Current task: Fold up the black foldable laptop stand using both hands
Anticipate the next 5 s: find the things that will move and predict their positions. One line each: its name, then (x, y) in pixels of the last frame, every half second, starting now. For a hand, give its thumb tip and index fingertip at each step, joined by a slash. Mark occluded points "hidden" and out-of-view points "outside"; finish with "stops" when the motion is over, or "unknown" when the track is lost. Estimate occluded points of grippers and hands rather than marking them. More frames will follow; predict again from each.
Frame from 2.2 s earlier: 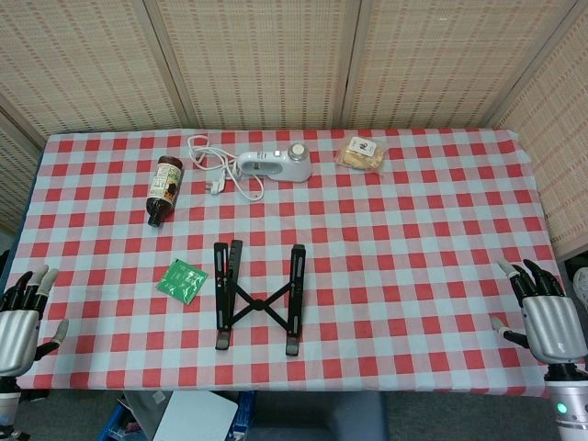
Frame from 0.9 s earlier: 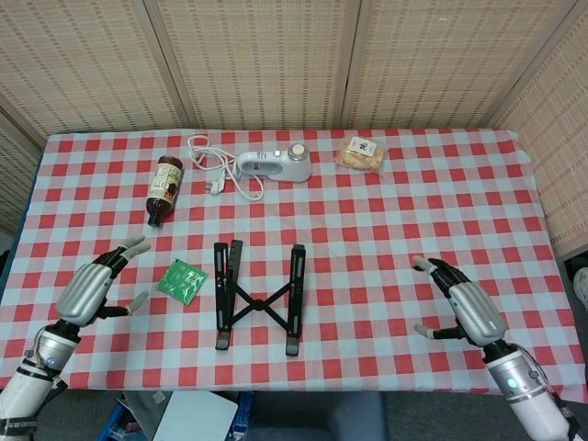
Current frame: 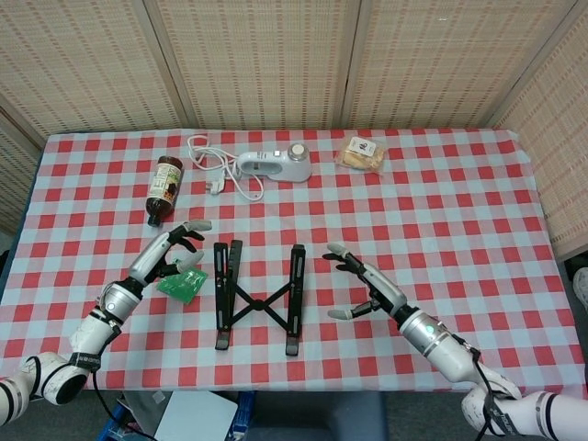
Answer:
black foldable laptop stand: (259, 297) (259, 297) (258, 298) (256, 301) (255, 306) (256, 308) stops
left robot hand: (202, 253)/(210, 226) (219, 249)/(230, 233) (224, 253)/(237, 250) (216, 268)/(231, 270) (203, 310)/(223, 306) (203, 325)/(223, 319) (207, 328)/(225, 321) (211, 330)/(227, 321) (214, 339)/(226, 319) (218, 349)/(230, 326) (221, 353)/(232, 332)
right robot hand: (329, 313)/(328, 245) (312, 303)/(312, 241) (300, 305)/(296, 251) (293, 326)/(277, 276) (292, 350)/(270, 296) (291, 366)/(266, 314) (291, 372)/(268, 322) (293, 373)/(271, 325) (298, 368)/(275, 317) (304, 351)/(282, 297) (307, 340)/(286, 284)

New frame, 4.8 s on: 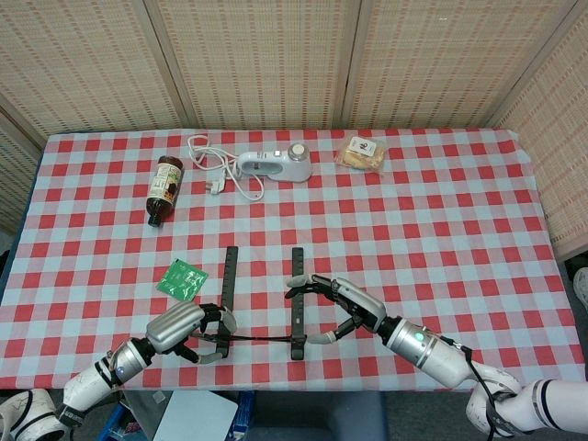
left robot hand: (220, 356)/(233, 332) (221, 350)/(228, 332) (219, 345)/(223, 332) (218, 345)/(221, 333) (217, 344)/(219, 333) (215, 343)/(217, 333) (213, 343)/(214, 333) stops
right robot hand: (308, 339)/(287, 283) (307, 341)/(286, 286) (306, 343)/(286, 290) (306, 344)/(286, 292) (307, 347)/(286, 294) (308, 348)/(286, 294) (308, 349)/(286, 295) (308, 359)/(285, 305) (310, 361)/(294, 326) (305, 357)/(298, 335) (304, 349)/(299, 336)

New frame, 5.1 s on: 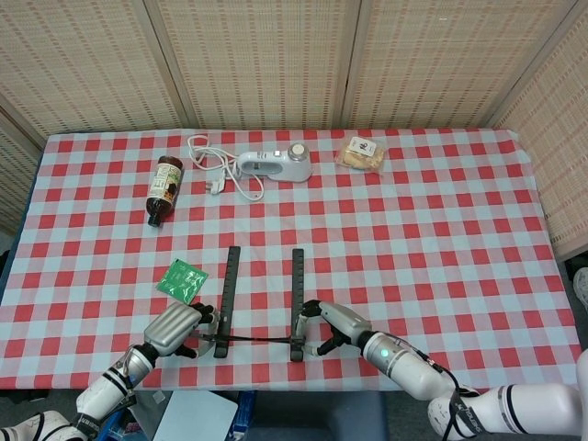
black foldable laptop stand: (259, 312) (259, 312) (260, 312) (261, 309) (265, 306) (267, 302) stops
left robot hand: (213, 342)/(212, 333) (214, 342)/(215, 333) (213, 342)/(223, 317) (208, 333)/(226, 287) (198, 312)/(217, 266) (193, 292)/(215, 245) (203, 285)/(233, 244) (213, 285)/(247, 248) (216, 287)/(250, 250) stops
right robot hand: (304, 347)/(300, 336) (304, 347)/(300, 335) (301, 343)/(295, 311) (302, 316)/(298, 255) (317, 261)/(329, 201) (321, 266)/(325, 203) (324, 297)/(298, 246) (323, 312)/(284, 276) (317, 311)/(283, 285) (315, 311)/(280, 287) (312, 311)/(272, 287)

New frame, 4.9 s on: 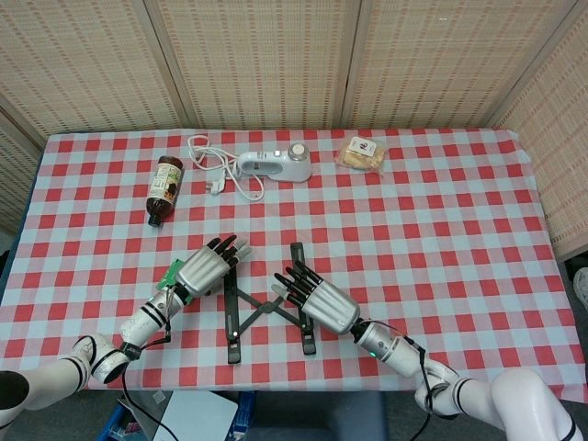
left robot hand: (220, 286)/(251, 249) (221, 286)/(250, 249) (221, 288)/(253, 249) (226, 289)/(256, 250) (232, 290)/(262, 249) (229, 287)/(256, 245) (208, 279)/(232, 232) (194, 277)/(215, 226) (188, 275)/(207, 225) (186, 273)/(203, 224) (185, 273)/(200, 223)
right robot hand: (312, 311)/(273, 287) (310, 310)/(269, 287) (307, 310)/(266, 286) (300, 309)/(258, 283) (290, 308)/(249, 280) (286, 314)/(242, 288) (286, 323)/(237, 306) (284, 326)/(234, 322) stops

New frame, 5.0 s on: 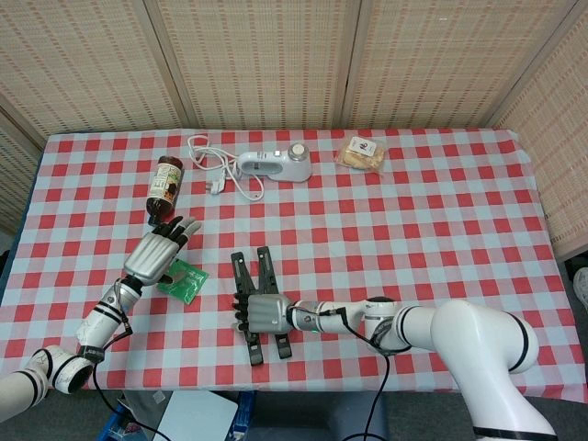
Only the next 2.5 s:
left robot hand: (185, 273)/(200, 223) (185, 273)/(200, 223) (187, 273)/(202, 223) (175, 269)/(187, 214) (138, 274)/(135, 217) (94, 307)/(78, 250)
right robot hand: (282, 324)/(235, 326) (278, 325)/(243, 327) (278, 324)/(239, 323) (274, 308)/(228, 289) (370, 272)/(343, 229) (470, 313)/(469, 263)

